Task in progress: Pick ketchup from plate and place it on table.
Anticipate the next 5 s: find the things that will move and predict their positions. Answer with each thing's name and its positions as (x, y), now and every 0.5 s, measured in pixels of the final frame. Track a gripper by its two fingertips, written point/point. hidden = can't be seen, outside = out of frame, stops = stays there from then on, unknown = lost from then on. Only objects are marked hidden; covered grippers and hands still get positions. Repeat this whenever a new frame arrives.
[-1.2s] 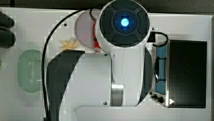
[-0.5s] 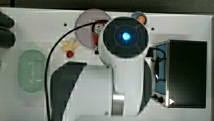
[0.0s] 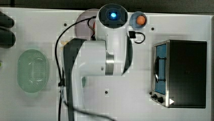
red ketchup bottle: (99, 34) hidden hidden hidden hidden hidden (98, 34) hidden hidden (111, 71) (113, 73)
gripper: (113, 56)/(98, 45) (110, 49)/(95, 44) (111, 41)/(96, 39) (108, 38)/(94, 36) (103, 35)/(92, 35) (104, 34)/(94, 34) (109, 36)/(98, 35) (117, 42)/(104, 37) (118, 63)/(108, 57) (117, 72)/(109, 66) (120, 77)/(109, 69)

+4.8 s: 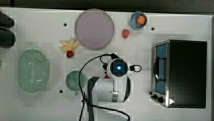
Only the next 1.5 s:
gripper: (119, 77)/(108, 69) (121, 74)/(109, 65) (127, 59)/(112, 46) (132, 61)/(113, 44)

